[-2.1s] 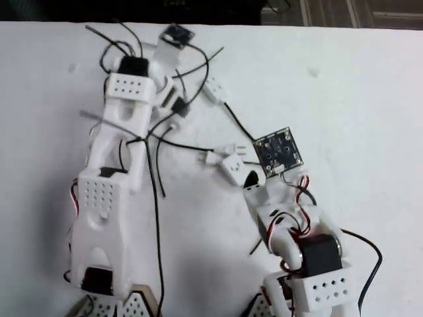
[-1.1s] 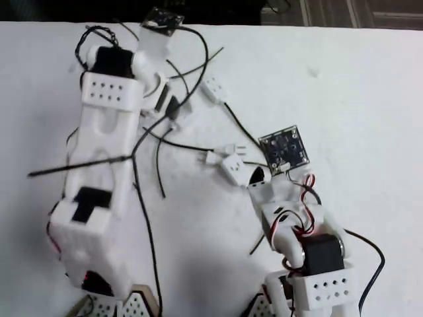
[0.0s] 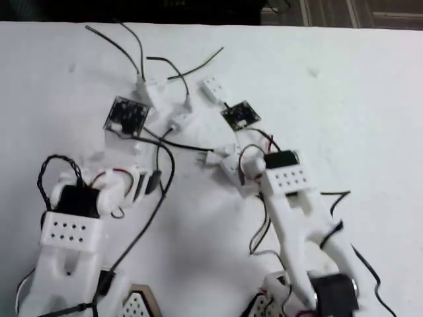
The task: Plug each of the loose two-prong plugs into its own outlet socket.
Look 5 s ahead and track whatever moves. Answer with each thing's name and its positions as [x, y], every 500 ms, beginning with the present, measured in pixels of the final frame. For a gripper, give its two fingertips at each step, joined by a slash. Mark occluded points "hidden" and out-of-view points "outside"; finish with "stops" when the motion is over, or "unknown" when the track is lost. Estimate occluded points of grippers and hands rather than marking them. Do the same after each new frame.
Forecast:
white socket with black cord: [235, 171] [228, 172] hidden hidden hidden [208, 188] [208, 188] [210, 189] [205, 202] [199, 213] [206, 203]
left gripper: [161, 176]/[132, 168] [144, 176]/[117, 171] [137, 175]/[109, 172] [132, 173]/[105, 172] [129, 172]/[101, 172] [127, 172]/[99, 172] [127, 172]/[99, 172] [127, 172]/[99, 172] [127, 172]/[99, 172] [126, 172]/[99, 172] [120, 170]/[92, 172]
right gripper: [238, 180]/[247, 174] [224, 186]/[232, 179] [201, 218]/[207, 210] [203, 219]/[209, 211] [207, 200]/[214, 193] [203, 195]/[210, 188] [196, 198]/[203, 191] [201, 194]/[214, 181] [196, 209]/[214, 190] [184, 225]/[197, 210] [187, 209]/[196, 198]

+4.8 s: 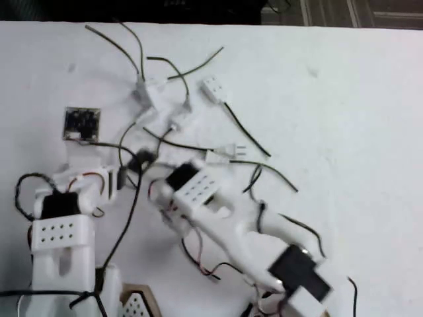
white socket with black cord: [204, 204] [206, 203] [202, 194] [196, 180] stops
white two-prong plug with black cord: [226, 150] [226, 150] [226, 150] [226, 150] [226, 150] [226, 150] [226, 151] [228, 155] [240, 170] [253, 193] [251, 205]
left gripper: [126, 172]/[98, 172] [102, 167]/[75, 172] [75, 168]/[49, 178] [72, 177]/[46, 187] [81, 183]/[55, 190] [90, 189]/[63, 193] [95, 193]/[68, 194] stops
right gripper: [176, 224]/[187, 211] [194, 206]/[204, 196] [196, 209]/[206, 197] [196, 193]/[208, 182] [204, 175]/[216, 165] [211, 156]/[225, 148] [216, 149]/[231, 141] [220, 158]/[233, 150] [235, 173]/[244, 167] [248, 195]/[257, 190] [246, 207]/[256, 202]

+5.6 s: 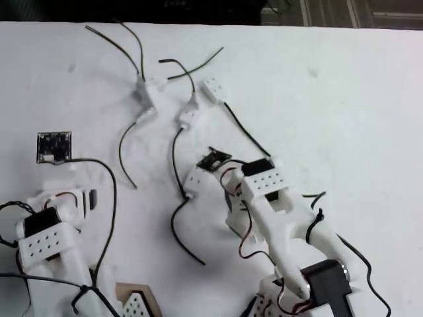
white socket with black cord: [196, 180] [196, 180] [196, 180] [196, 180] [196, 180] [196, 180] [196, 180] [196, 180] [194, 183] [192, 188] [192, 188]
white two-prong plug with black cord: [250, 220] [254, 222] [257, 221] [259, 215] [259, 201] [270, 194] [288, 202] [289, 210] stops
left gripper: [95, 193]/[68, 194] [95, 193]/[68, 194] [95, 193]/[68, 194] [102, 193]/[75, 193] [119, 194]/[92, 190] [154, 199]/[127, 190] [198, 203]/[174, 188] [210, 195]/[188, 179] [204, 193]/[189, 177] [198, 197]/[188, 177] [200, 184]/[187, 164]
right gripper: [245, 221]/[254, 215] [249, 223]/[259, 217] [252, 222]/[262, 217] [254, 216]/[263, 212] [255, 204]/[264, 199] [265, 197]/[276, 193] [282, 203]/[293, 201] [284, 211]/[294, 209] stops

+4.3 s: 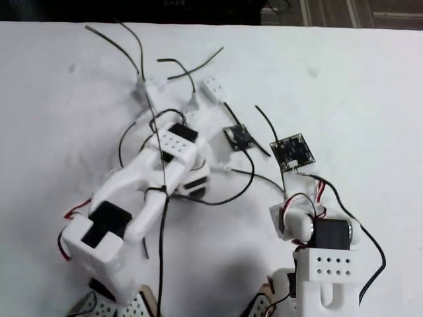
white two-prong plug with black cord: [288, 211] [288, 211] [267, 207] [240, 201] [219, 207] [199, 218] [194, 221] [199, 194] [202, 170] [205, 170] [205, 174]
left gripper: [197, 197]/[187, 177] [200, 197]/[190, 176] [186, 176]/[167, 157] [167, 164]/[143, 149] [168, 172]/[145, 159] [179, 199]/[159, 177] [181, 213]/[159, 184] [145, 187]/[114, 174] [113, 169]/[80, 169] [106, 171]/[78, 171] [106, 171]/[78, 171]
right gripper: [283, 213]/[293, 211] [283, 213]/[293, 211] [260, 205]/[271, 202] [230, 195]/[242, 192] [207, 202]/[218, 197] [187, 217]/[198, 209] [181, 221]/[192, 213] [187, 194]/[198, 186] [194, 172]/[204, 165] [199, 173]/[208, 165] [197, 173]/[208, 168]

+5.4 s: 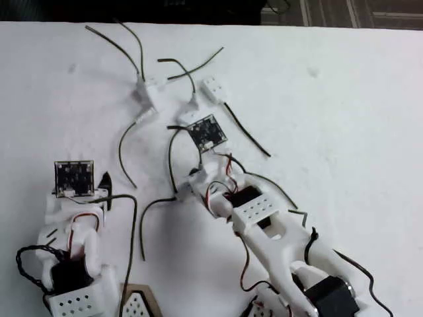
white socket with black cord: [192, 189] [193, 193] [190, 197] [186, 200] [186, 209] stops
white two-prong plug with black cord: [202, 178] [202, 182] [200, 185] [198, 188] [196, 195] [196, 195] [195, 196] [195, 197] [189, 193] [181, 191] [173, 189]
right gripper: [192, 172]/[204, 169] [193, 180]/[204, 175] [192, 185]/[202, 179] [190, 189]/[200, 182] [190, 197]/[200, 190] [187, 195]/[198, 189] [187, 197]/[198, 190] [189, 201]/[199, 193] [184, 197]/[193, 189] [177, 195]/[185, 187] [169, 193]/[178, 186]

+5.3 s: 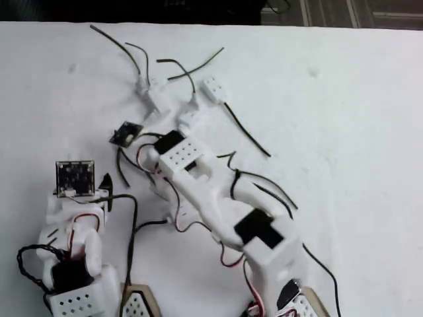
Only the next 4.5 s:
white two-prong plug with black cord: [169, 188] [170, 175] [182, 175] [191, 194] [193, 205] [194, 208] [193, 211] [194, 212] [198, 210] [196, 203]
left gripper: [108, 172]/[79, 172] [107, 171]/[77, 171] [97, 162]/[62, 166] [132, 162]/[94, 161] [166, 177]/[136, 168] [176, 194]/[157, 183] [183, 205]/[167, 191] [177, 208]/[162, 194] [119, 178]/[99, 175] [101, 176]/[85, 174]
right gripper: [165, 192]/[173, 185] [165, 179]/[174, 172] [176, 177]/[186, 170] [179, 191]/[193, 183] [178, 199]/[194, 191] [180, 203]/[194, 194] [180, 208]/[192, 199] [181, 211]/[191, 202] [182, 205]/[195, 198] [188, 204]/[198, 196]

